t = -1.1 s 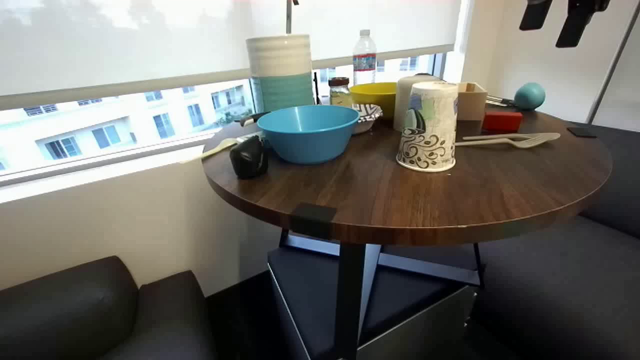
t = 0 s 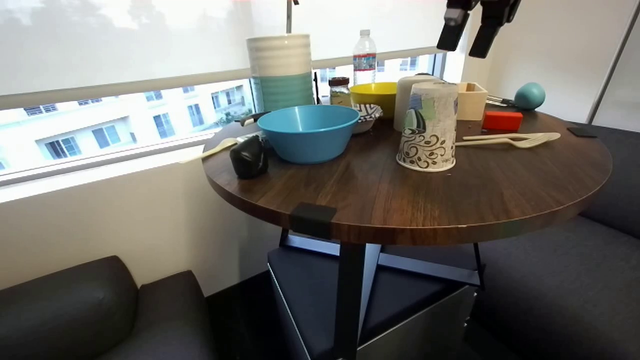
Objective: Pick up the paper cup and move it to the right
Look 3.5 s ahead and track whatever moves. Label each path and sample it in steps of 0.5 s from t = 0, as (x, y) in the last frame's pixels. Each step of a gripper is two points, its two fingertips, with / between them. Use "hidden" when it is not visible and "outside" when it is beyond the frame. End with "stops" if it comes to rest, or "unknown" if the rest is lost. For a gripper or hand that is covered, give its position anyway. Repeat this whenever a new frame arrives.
patterned paper cup: (429, 129) (429, 129) (428, 128) (424, 122) (439, 93) (486, 106) (505, 132) (501, 135)
gripper: (477, 57)/(446, 50) (448, 80)/(449, 73) (423, 99)/(450, 91) (420, 95)/(443, 87) (436, 62)/(459, 57) (484, 72)/(502, 66) (502, 95)/(519, 87) (489, 67)/(507, 70)

